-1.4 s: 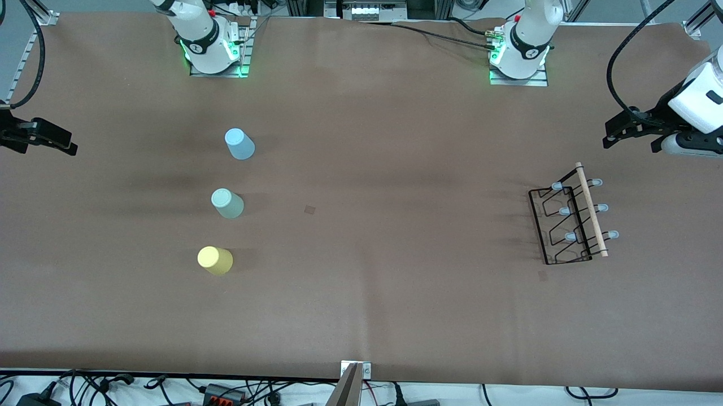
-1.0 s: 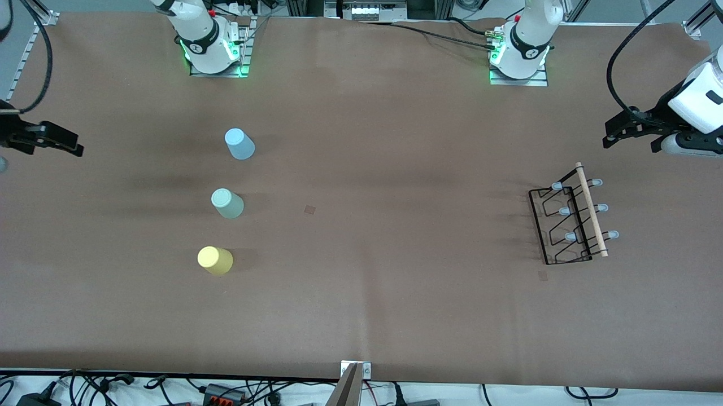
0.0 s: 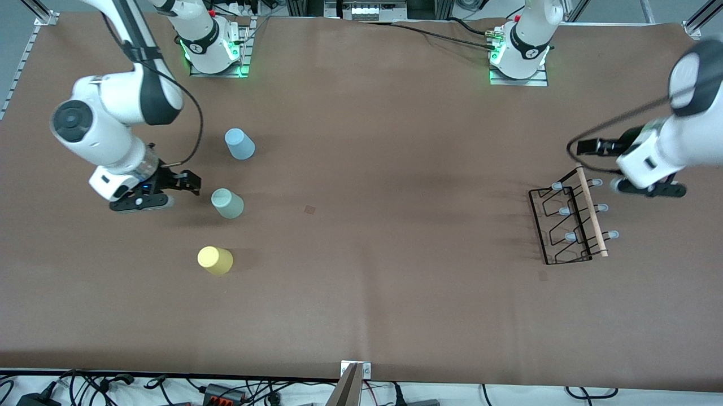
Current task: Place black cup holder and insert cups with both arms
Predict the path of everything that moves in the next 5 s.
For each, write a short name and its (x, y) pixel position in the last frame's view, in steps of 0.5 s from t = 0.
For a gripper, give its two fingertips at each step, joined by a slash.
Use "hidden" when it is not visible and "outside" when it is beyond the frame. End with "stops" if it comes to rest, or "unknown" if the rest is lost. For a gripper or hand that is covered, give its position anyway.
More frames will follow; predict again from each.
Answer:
black wire cup holder with wooden handle: (571, 218) (571, 218) (571, 218) (570, 218) (570, 218) (569, 218) (568, 219) (510, 211) (442, 201) (414, 195) (389, 190)
robot's left gripper: (579, 151)/(618, 154) (582, 207)/(618, 207) (575, 216)/(610, 216) (575, 214)/(601, 213) (577, 213)/(593, 212) (584, 212)/(590, 211) (584, 213)/(590, 213) (525, 205)/(531, 206) (445, 188)/(451, 189) (400, 182)/(406, 182) (387, 180)/(392, 180)
robot's right gripper: (163, 197)/(196, 193) (197, 200)/(228, 197) (204, 202)/(234, 199) (208, 202)/(237, 199) stops

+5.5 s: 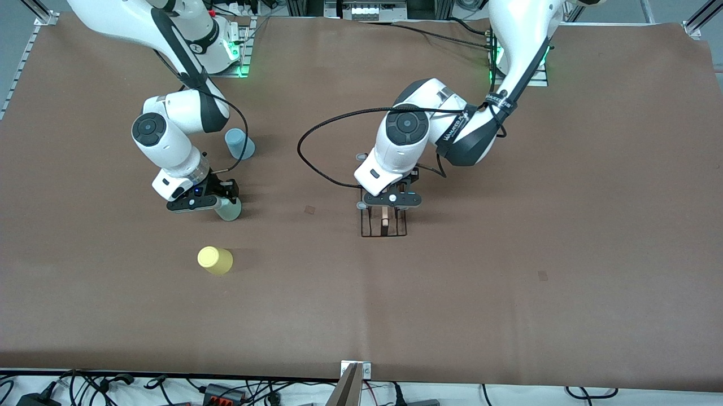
pale green cup: (226, 205) (219, 196) (300, 167) (351, 156) (362, 163) stops
yellow cup: (215, 261) (215, 261) (215, 261) (215, 261) (215, 261) (215, 261) (215, 261) (215, 261) (215, 261) (214, 261) (240, 241)
robot's left gripper: (375, 183)/(394, 183) (423, 176)/(461, 173) (527, 176)/(571, 177) (580, 166)/(622, 170) (606, 168)/(649, 171) (604, 168)/(648, 170) (592, 156)/(637, 160) stops
robot's right gripper: (212, 205)/(233, 202) (201, 194)/(224, 191) (283, 150)/(307, 154) (345, 149)/(367, 156) (349, 152)/(371, 160) (339, 159)/(370, 169) (221, 209)/(257, 212) (179, 246)/(213, 243) (191, 259)/(223, 254) (198, 261)/(222, 257) (209, 244)/(234, 241)

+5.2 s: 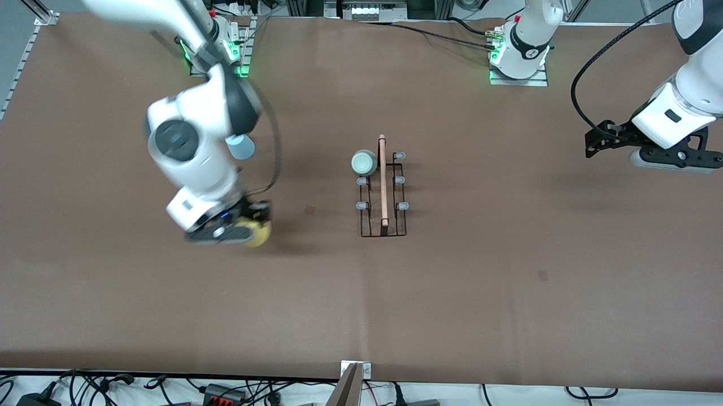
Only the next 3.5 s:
yellow cup: (253, 231) (348, 203) (357, 206) (365, 209) stops
robot's right gripper: (235, 227)/(260, 225) (333, 196)/(358, 196) (347, 200)/(371, 199) (348, 199)/(378, 198) (331, 209)/(366, 210) (196, 215)/(234, 222) (44, 183)/(86, 190) (29, 165)/(74, 170)

